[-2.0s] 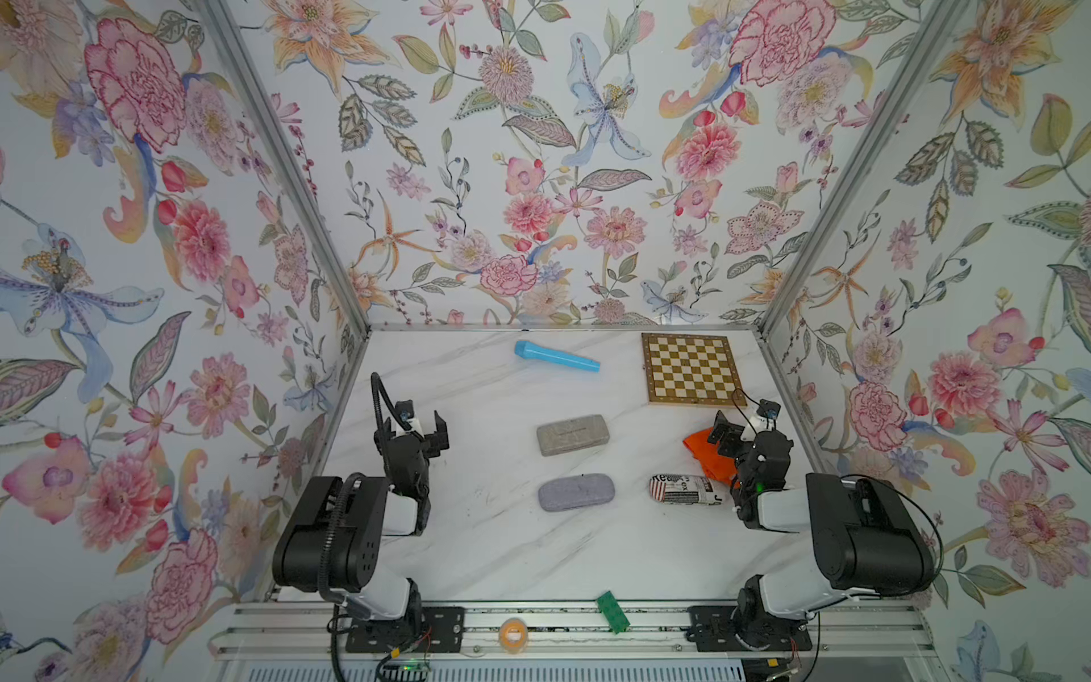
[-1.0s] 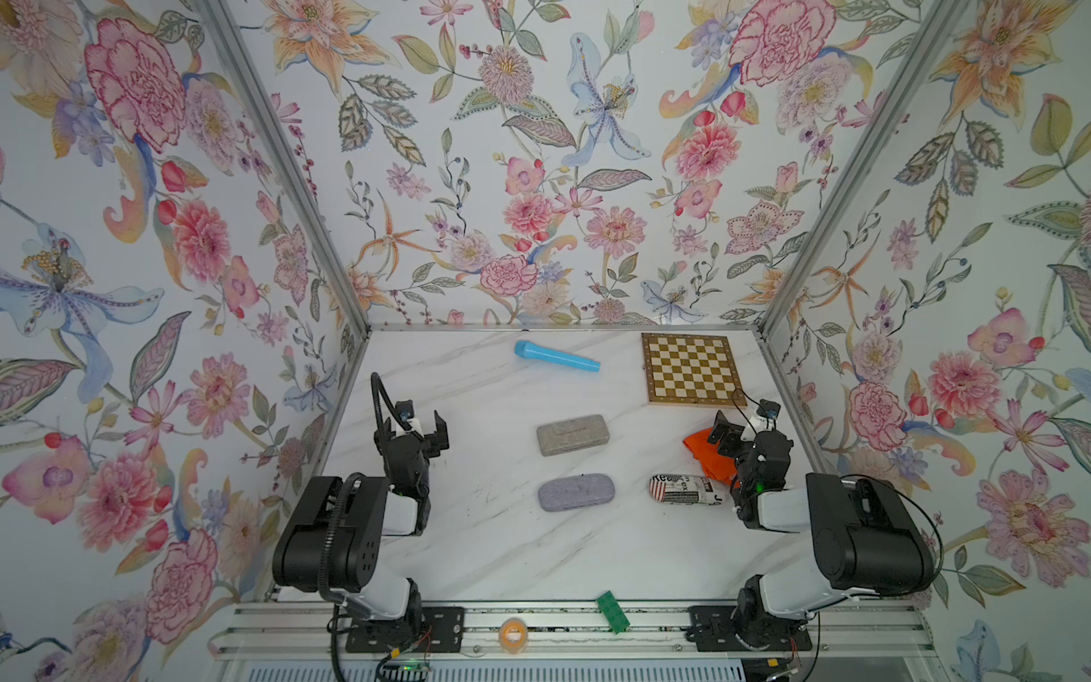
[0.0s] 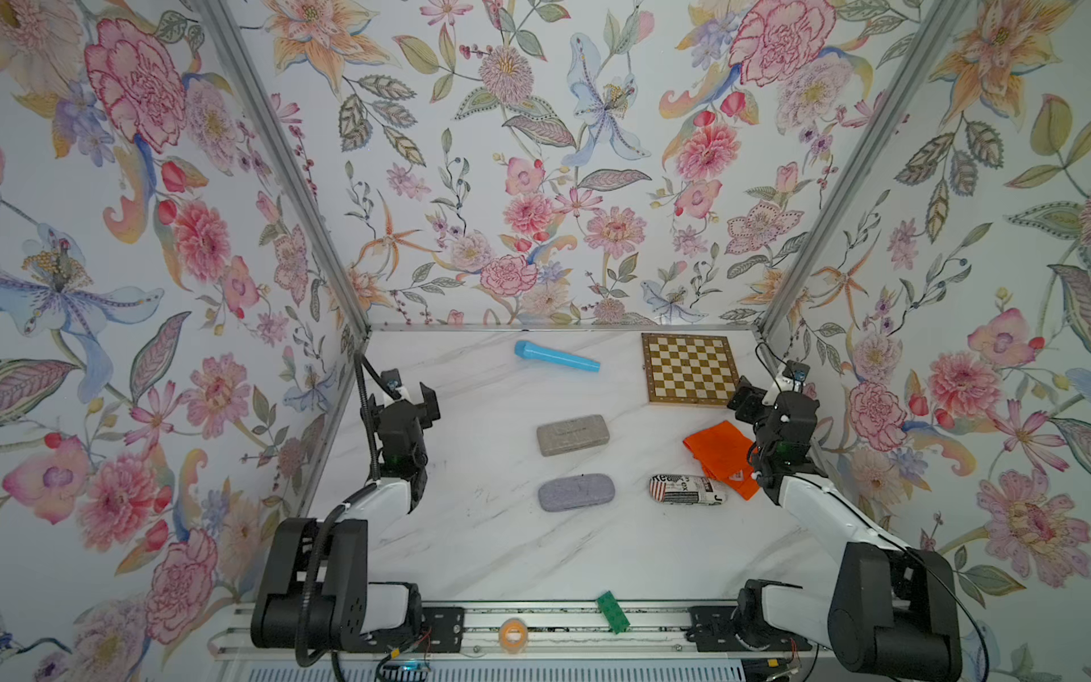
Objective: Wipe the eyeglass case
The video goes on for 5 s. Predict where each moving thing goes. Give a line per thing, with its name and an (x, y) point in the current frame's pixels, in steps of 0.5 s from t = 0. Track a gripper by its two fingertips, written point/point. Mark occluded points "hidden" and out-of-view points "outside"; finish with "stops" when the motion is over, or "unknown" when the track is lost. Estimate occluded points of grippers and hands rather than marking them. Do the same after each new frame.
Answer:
orange cloth: (728, 457) (728, 457) (730, 459) (740, 469) (747, 477) (753, 484) (759, 468) (757, 418) (752, 421) (765, 411) (763, 413)
robot's left gripper: (375, 398)/(421, 388) (428, 364)/(474, 357) (450, 372)/(494, 366) (457, 379)/(499, 374) (461, 381)/(503, 376) (462, 380)/(504, 375) (486, 362)/(527, 366) (606, 389)/(633, 422) (670, 446)/(678, 487) (683, 458)/(688, 497) (678, 468)/(683, 506)
robot's right gripper: (742, 378)/(781, 388) (707, 405)/(743, 412) (682, 436)/(720, 439) (695, 441)/(735, 445) (708, 456)/(750, 462) (729, 465)/(743, 467) (751, 450)/(752, 450) (764, 393)/(766, 393) (763, 395)/(764, 396) (778, 388)/(780, 389) (775, 389)/(776, 390)

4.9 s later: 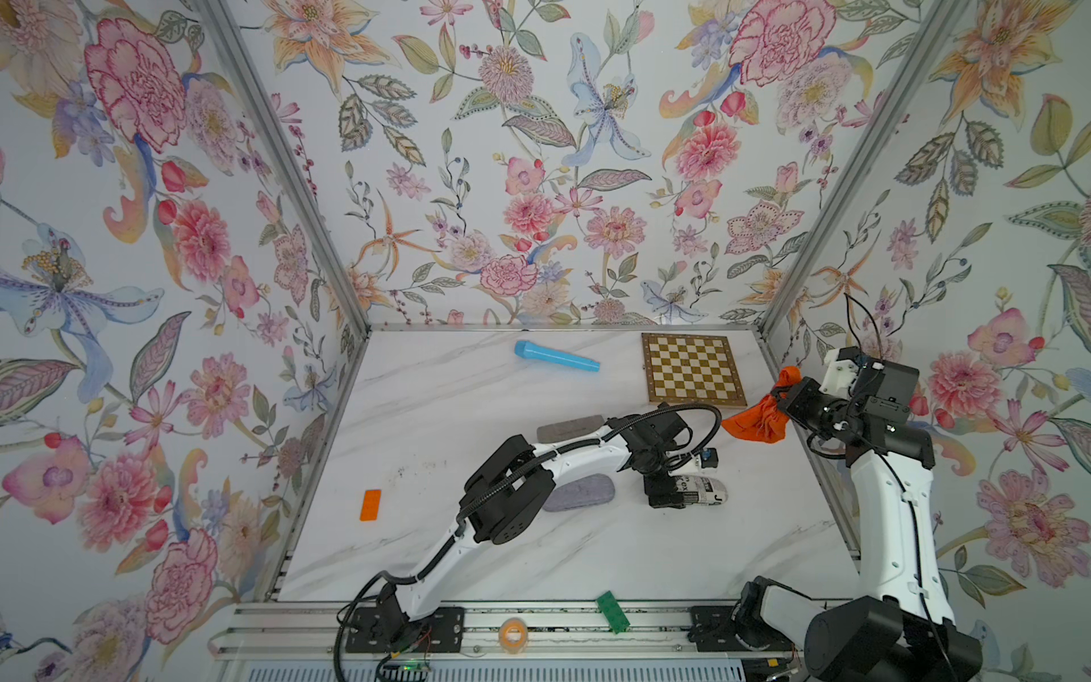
orange cloth: (764, 413) (762, 413) (760, 413) (721, 426) (699, 409) (684, 431) (679, 436) (679, 429) (680, 422) (675, 418) (675, 384)
newspaper-print eyeglass case: (689, 489) (689, 491) (678, 489) (687, 457) (677, 452) (660, 448) (650, 446) (647, 445) stops
robot's left gripper: (678, 468)/(682, 506) (676, 474)/(681, 510) (667, 477)/(673, 504) (670, 439)/(681, 469) (660, 438)/(673, 468) (643, 432)/(658, 460) (643, 438)/(656, 467) (638, 435)/(652, 464) (629, 429)/(645, 458) (629, 424)/(646, 453) (629, 414)/(643, 447)
robot's right gripper: (775, 389)/(777, 390) (774, 389)/(775, 390) (773, 390)/(774, 391) (708, 416)/(709, 417) (689, 401)/(690, 402) (689, 421)/(690, 421) (653, 420)/(653, 420) (647, 424)/(648, 425) (636, 413)/(637, 413) (628, 412)/(629, 412) (704, 369)/(704, 370)

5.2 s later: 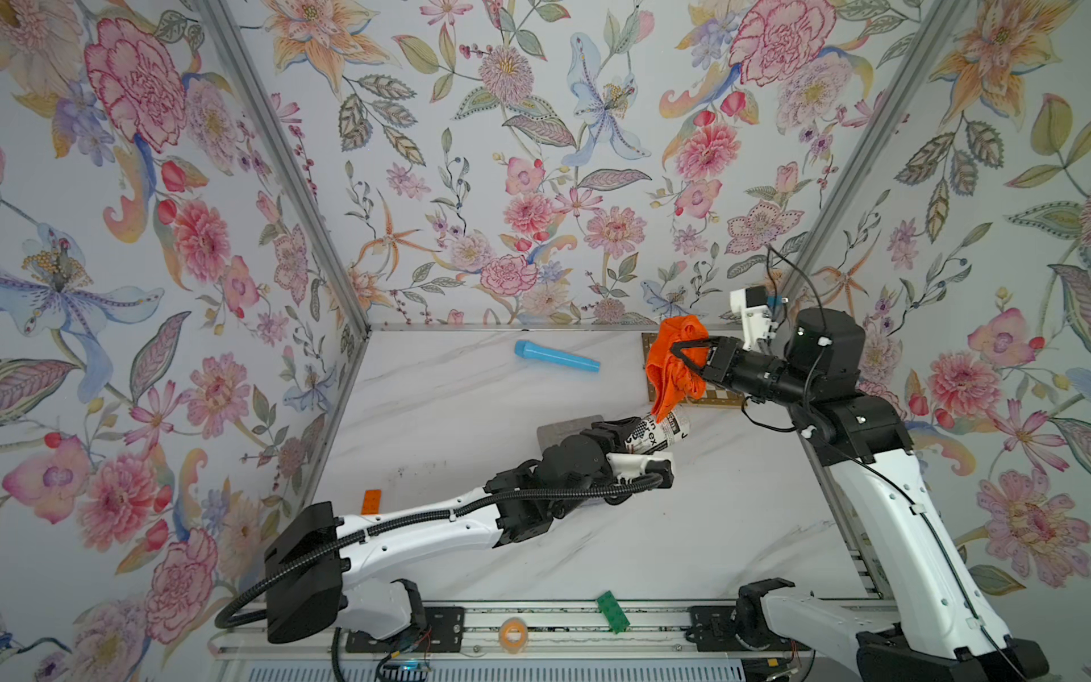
orange cloth: (677, 361) (665, 396) (644, 397) (641, 399) (697, 404) (634, 419) (648, 400) (639, 394) (639, 392) (643, 390) (695, 369)
newspaper-print eyeglass case: (651, 435) (648, 438) (634, 436) (631, 436) (605, 387) (603, 399) (605, 406) (598, 406) (598, 403) (598, 399) (637, 410)
robot's left gripper: (636, 418)/(644, 450) (641, 422)/(640, 448) (636, 416)/(636, 442) (633, 417)/(633, 443) (593, 382)/(607, 411) (601, 388)/(622, 413) (601, 399)/(621, 420) (603, 396)/(621, 413) (605, 393)/(623, 409) (605, 393)/(620, 407) (614, 390)/(632, 417)
robot's right gripper: (674, 349)/(675, 349) (663, 390)/(664, 391) (643, 392)/(644, 393) (638, 394)/(639, 395) (704, 389)/(705, 390) (633, 405)/(634, 405) (613, 389)/(615, 389) (626, 383)/(627, 383) (646, 373)/(648, 372) (628, 378)/(629, 378) (706, 358)/(707, 358)

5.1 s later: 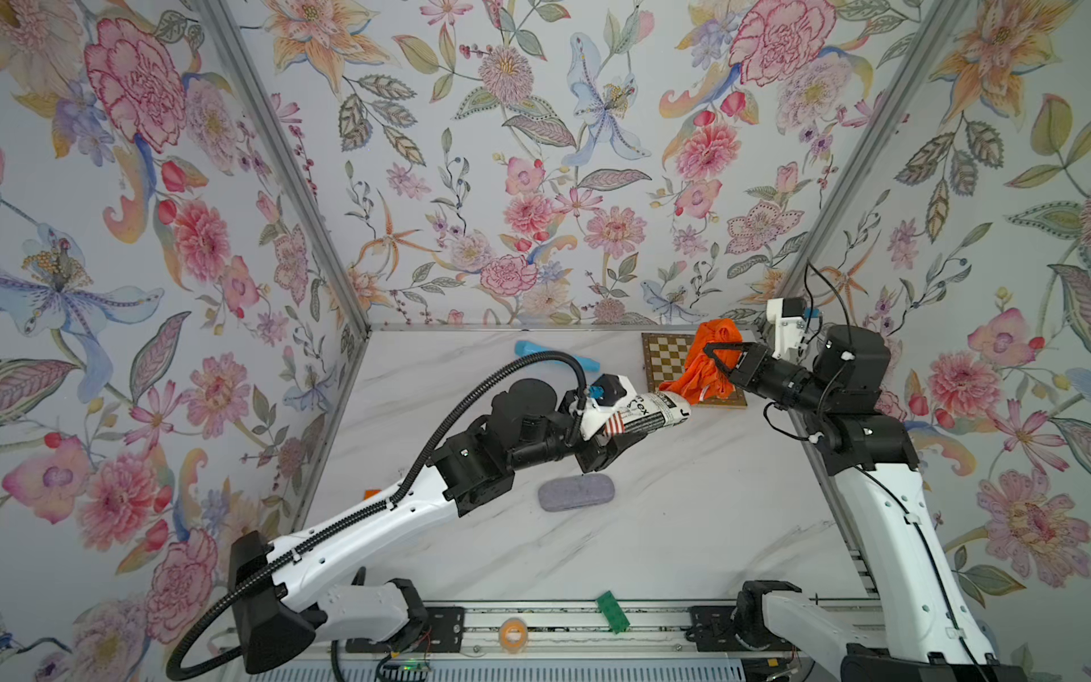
orange cloth: (706, 365) (681, 382) (661, 389) (640, 386) (645, 378) (674, 359) (676, 374) (663, 383) (648, 377) stops
newspaper-print eyeglass case: (644, 413) (615, 413) (617, 405) (623, 402) (625, 399) (622, 405) (614, 410) (611, 412) (614, 415) (618, 418) (606, 406)
robot's left gripper: (622, 397)/(642, 430) (604, 397)/(619, 430) (596, 395)/(615, 428) (599, 395)/(621, 426) (598, 399)/(619, 428) (599, 402)/(618, 431) (589, 410)/(605, 440) (576, 403)/(593, 434) (579, 400)/(595, 431) (590, 408)/(605, 439) (591, 408)/(606, 440)
robot's right gripper: (704, 349)/(705, 350) (649, 378)/(650, 378) (659, 383)/(660, 384) (634, 375)/(635, 376) (637, 370)/(638, 371) (653, 358)/(653, 359) (664, 372)/(665, 372) (659, 370)/(659, 370) (640, 370)/(641, 370) (634, 367)/(634, 368) (630, 368)/(630, 369)

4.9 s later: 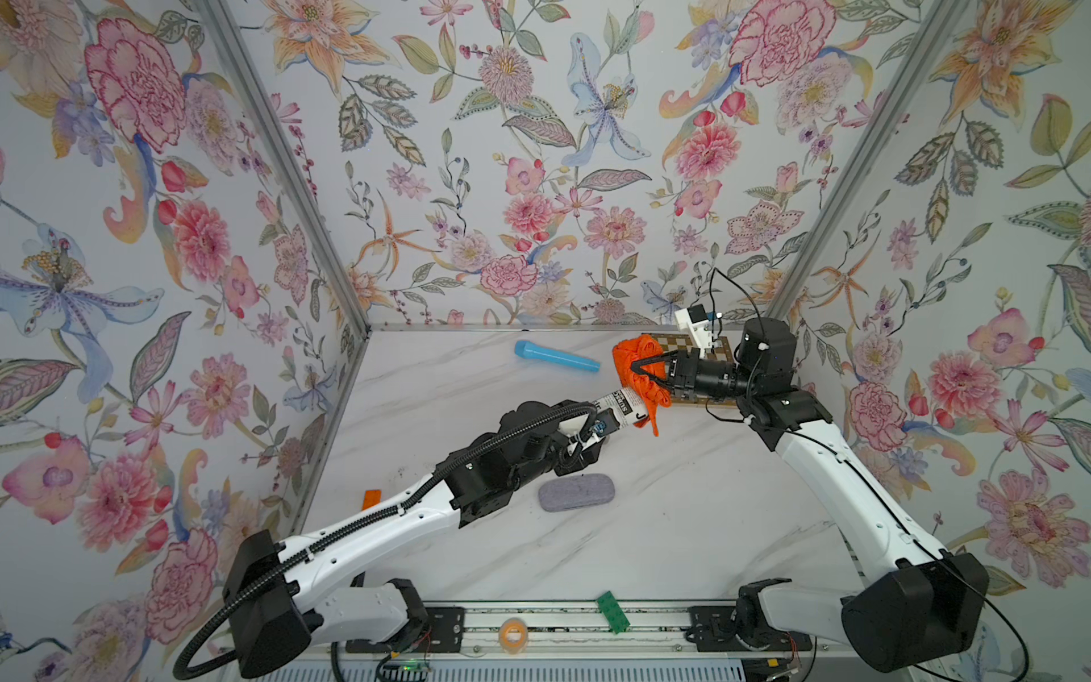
orange cloth: (643, 373) (655, 377) (651, 368) (612, 377) (611, 361) (600, 375) (622, 334) (626, 307) (645, 333) (665, 360) (627, 372)
newspaper-print eyeglass case: (610, 413) (586, 382) (598, 360) (593, 333) (593, 326) (592, 321) (588, 337) (588, 341) (603, 372) (617, 404) (616, 421)
robot's left gripper: (587, 405)/(602, 436) (564, 385)/(584, 412) (584, 370)/(601, 389) (594, 356)/(604, 369) (592, 354)/(603, 365) (586, 336)/(598, 343) (583, 357)/(596, 362) (586, 361)/(597, 366) (585, 387)/(601, 397) (600, 408)/(619, 432) (594, 416)/(609, 446)
robot's right gripper: (632, 368)/(632, 368) (652, 364)/(652, 364) (652, 359)/(652, 359) (604, 364)/(604, 364) (611, 339)/(611, 338) (602, 349)/(602, 349) (601, 363)/(601, 363) (615, 303)/(615, 303) (677, 325)/(678, 325) (659, 352)/(659, 352) (611, 367)/(612, 367)

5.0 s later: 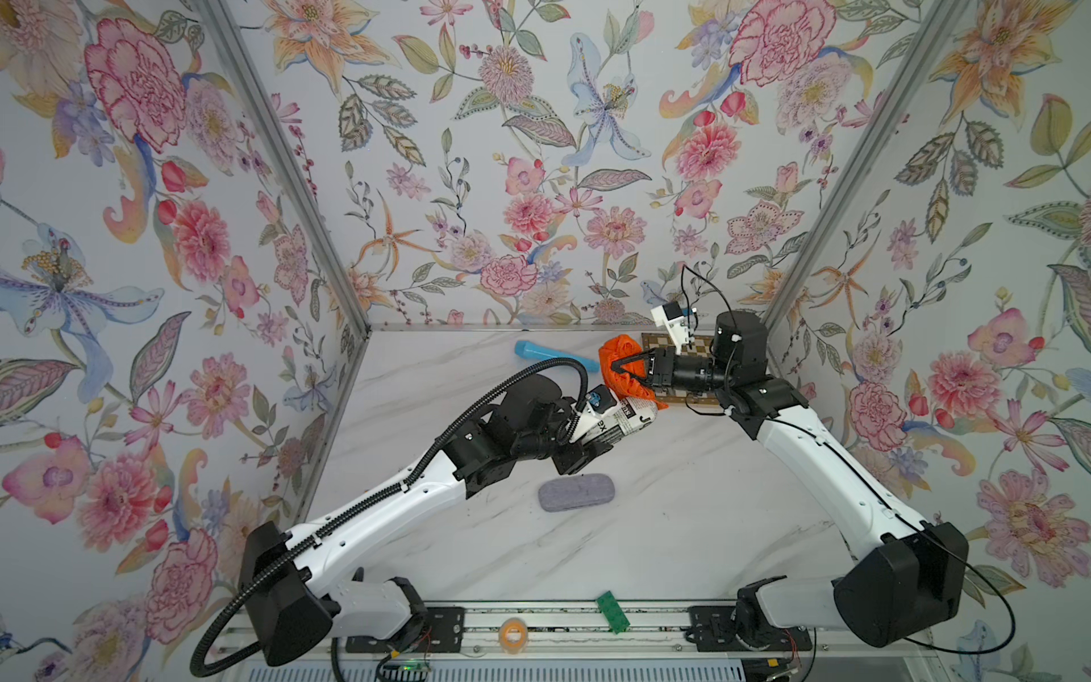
orange cloth: (627, 372) (615, 377) (614, 386) (687, 383) (707, 396) (720, 414) (741, 433) stops
newspaper-print eyeglass case: (617, 421) (608, 423) (600, 421) (596, 390) (626, 406) (639, 413) hidden hidden (658, 489) (664, 489) (668, 489)
robot's left gripper: (595, 417)/(611, 447) (585, 409)/(597, 441) (579, 411)/(590, 443) (570, 387)/(589, 414) (596, 401)/(619, 423) (624, 433)/(650, 449) (633, 462)/(659, 474) (630, 478)/(656, 489) (634, 487)/(670, 500) (665, 507)/(705, 516) (666, 473)/(698, 505)
robot's right gripper: (613, 367)/(614, 367) (609, 377)/(609, 377) (598, 386)/(598, 387) (692, 367)/(693, 367) (702, 383)/(703, 384) (725, 396)/(726, 396) (742, 416)/(744, 417) stops

